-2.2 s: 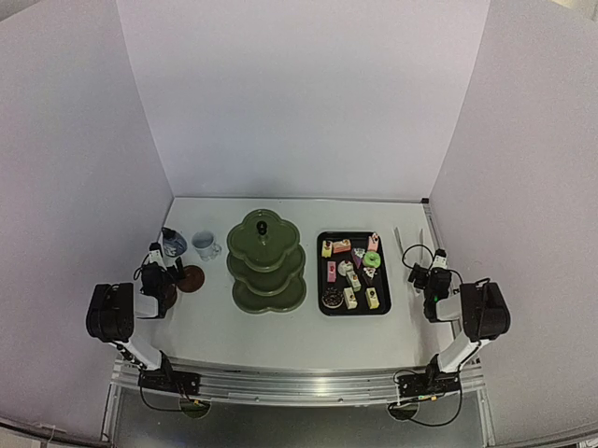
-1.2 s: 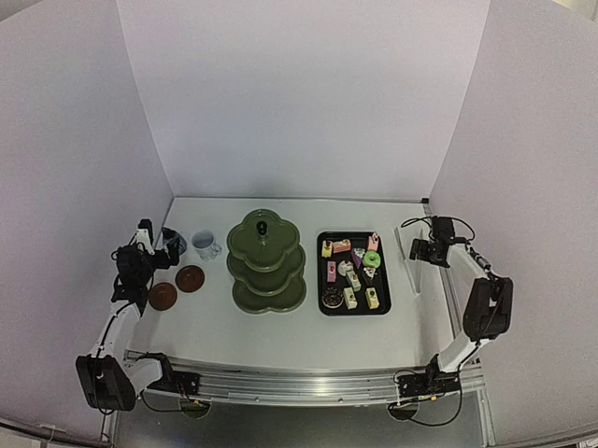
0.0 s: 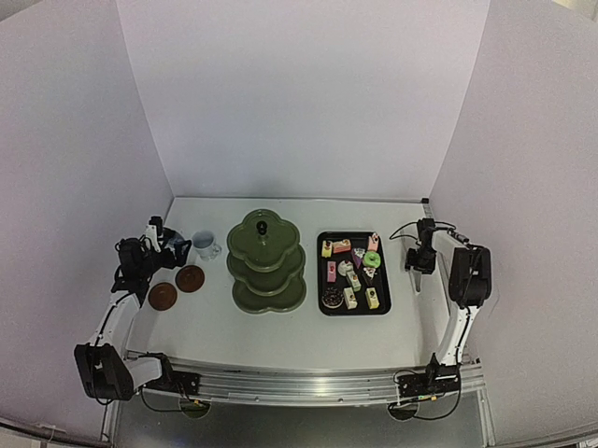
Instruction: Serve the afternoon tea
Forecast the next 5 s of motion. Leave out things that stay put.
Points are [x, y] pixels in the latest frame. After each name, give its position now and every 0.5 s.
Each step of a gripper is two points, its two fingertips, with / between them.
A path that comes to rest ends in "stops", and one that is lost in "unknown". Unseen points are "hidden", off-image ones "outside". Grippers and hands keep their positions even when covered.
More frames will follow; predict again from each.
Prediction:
metal serving tongs: [413, 259] [415, 253] [418, 245] [415, 238] [394, 261] [388, 293] [387, 303] [386, 303] [378, 287] [352, 263] [328, 263]
yellow cake slice: [372, 298] [372, 298] [372, 298] [372, 298] [372, 298] [372, 298] [372, 298] [372, 295] [360, 272] [329, 246] [310, 250]
left gripper: [162, 233]/[191, 241] [162, 233]/[191, 241] [162, 233]/[191, 241] [163, 232]/[192, 240] [163, 230]/[193, 238] [163, 230]/[193, 237] [163, 230]/[193, 237] [163, 230]/[193, 237] [166, 230]/[195, 239] [184, 244]/[206, 261] [210, 270]/[222, 297]
right gripper: [408, 260]/[422, 262] [411, 252]/[424, 253] [413, 242]/[425, 242] [412, 237]/[422, 233] [391, 263]/[400, 257] [384, 296]/[394, 289] [383, 305]/[394, 299] [382, 306]/[391, 300] [376, 291]/[384, 285] [351, 268]/[358, 262] [327, 268]/[334, 261]

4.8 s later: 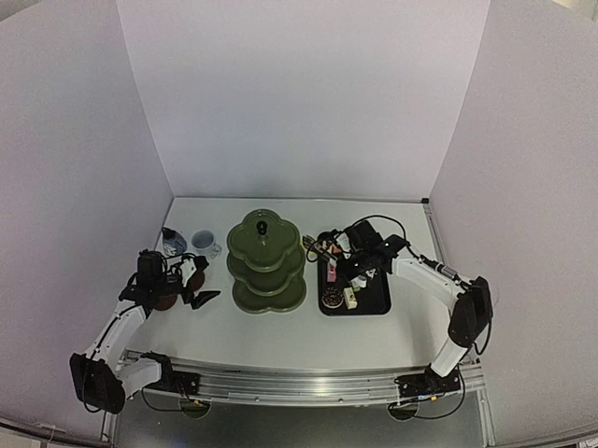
metal serving tongs: [332, 259] [321, 269] [313, 273] [316, 273] [320, 273] [335, 277] [346, 284] [346, 284] [346, 284] [344, 283] [339, 282]
pink cake slice: [332, 272] hidden hidden hidden hidden [332, 272] [332, 272] [332, 272] [331, 271] [328, 268] [315, 266]
left gripper: [206, 265]/[221, 292] [215, 278]/[223, 305] stops
right gripper: [332, 265]/[338, 258] [320, 273]/[327, 265] [313, 276]/[319, 269] [315, 277]/[321, 268] [317, 277]/[324, 268] [333, 282]/[341, 273] [342, 288]/[351, 280] [343, 288]/[352, 280] [342, 288]/[351, 281] [342, 287]/[349, 281] [338, 287]/[344, 280]

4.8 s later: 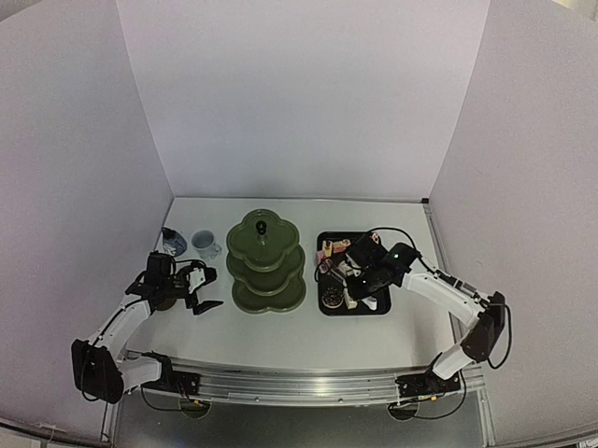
metal serving tongs: [345, 279] [327, 288] [315, 288] [312, 287] [320, 290] [341, 289] [361, 289] [366, 288] [366, 288] [366, 289] [363, 281]
pink cake slice: [322, 261] [302, 275] [289, 279] stops
light green cake slice: hidden [353, 281] [353, 281] [353, 281] [353, 281] [353, 281] [353, 281] [353, 281] [353, 280] [352, 279] [346, 267]
right gripper: [343, 284]/[350, 277] [327, 293]/[332, 285] [314, 293]/[320, 284] [311, 293]/[317, 282] [319, 295]/[325, 284] [339, 294]/[346, 284] [357, 293]/[367, 284] [363, 292]/[372, 284] [363, 292]/[371, 284] [363, 293]/[370, 286] [361, 286]/[369, 279]

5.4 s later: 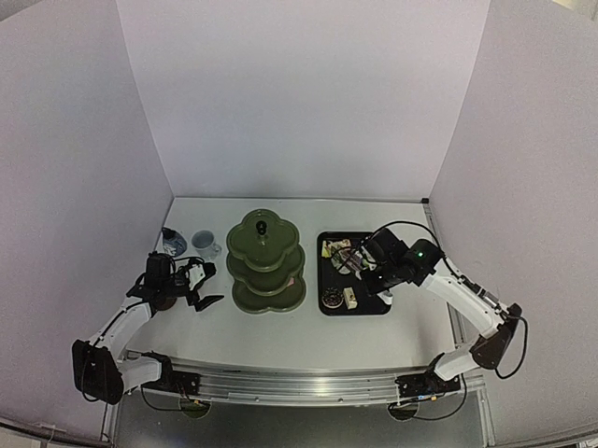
metal serving tongs: [361, 271] [333, 300] [319, 305] [311, 297] [308, 298] [313, 299] [331, 300] [354, 301] [369, 303] [370, 290] [370, 277]
light green cake slice: [337, 253] [301, 294] [290, 302] [285, 291] stops
cream cake slice: [350, 298] [350, 298] hidden [350, 298] [350, 298] [350, 298] [350, 298] [350, 298] [350, 298] [349, 281] [347, 264]
right gripper: [360, 276]/[367, 269] [335, 305]/[339, 296] [319, 309]/[323, 301] [310, 301]/[315, 293] [307, 302]/[312, 293] [311, 304]/[317, 293] [329, 306]/[336, 295] [351, 306]/[359, 296] [364, 307]/[374, 299] [367, 295]/[376, 288] [369, 284]/[377, 277]

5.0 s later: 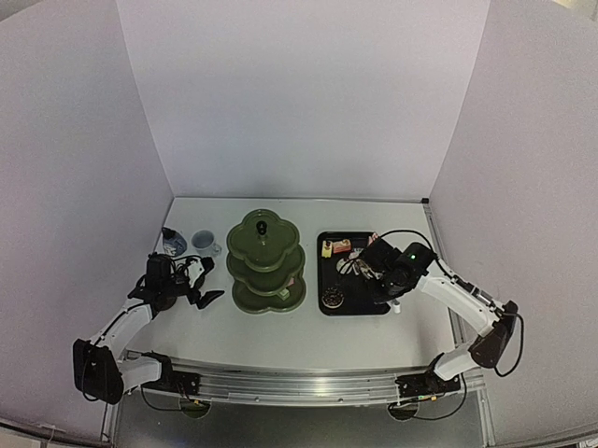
metal serving tongs: [370, 277] [357, 300] [313, 327] [274, 305] [279, 307] [284, 308] [286, 308] [287, 309] [304, 310] [346, 301] [354, 299]
cream cake slice: [347, 264] [323, 285] [275, 321] [244, 292] [252, 295] [259, 298] stops
left gripper: [212, 266]/[224, 292] [176, 265]/[201, 278] [174, 269]/[199, 280] stops
right gripper: [369, 284]/[377, 277] [358, 305]/[363, 297] [316, 332]/[319, 322] [272, 309]/[278, 301] [276, 310]/[282, 303] [280, 312]/[286, 303] [282, 312]/[288, 302] [282, 313]/[289, 303] [299, 315]/[306, 304] [343, 305]/[350, 295] [351, 304]/[360, 294]

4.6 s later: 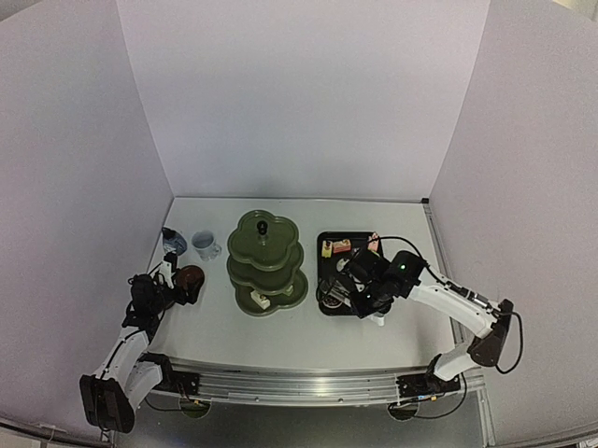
metal serving tongs: [351, 300] [355, 299] [357, 298] [355, 300] [349, 303] [325, 309] [301, 314] [277, 319] [258, 315] [250, 310] [254, 307]
chocolate sprinkled donut: [333, 298] [333, 298] [333, 298] [333, 295] [327, 293] [296, 300] [265, 306] [235, 311] [223, 300] [223, 289] hidden
right gripper: [349, 304]/[356, 294] [352, 304]/[361, 295] [354, 304]/[364, 294] [354, 305]/[363, 296] [349, 308]/[358, 300] [326, 314]/[333, 305] [303, 320]/[309, 310] [280, 324]/[284, 315] [259, 320]/[264, 311] [250, 317]/[258, 309] [251, 312]/[261, 306]

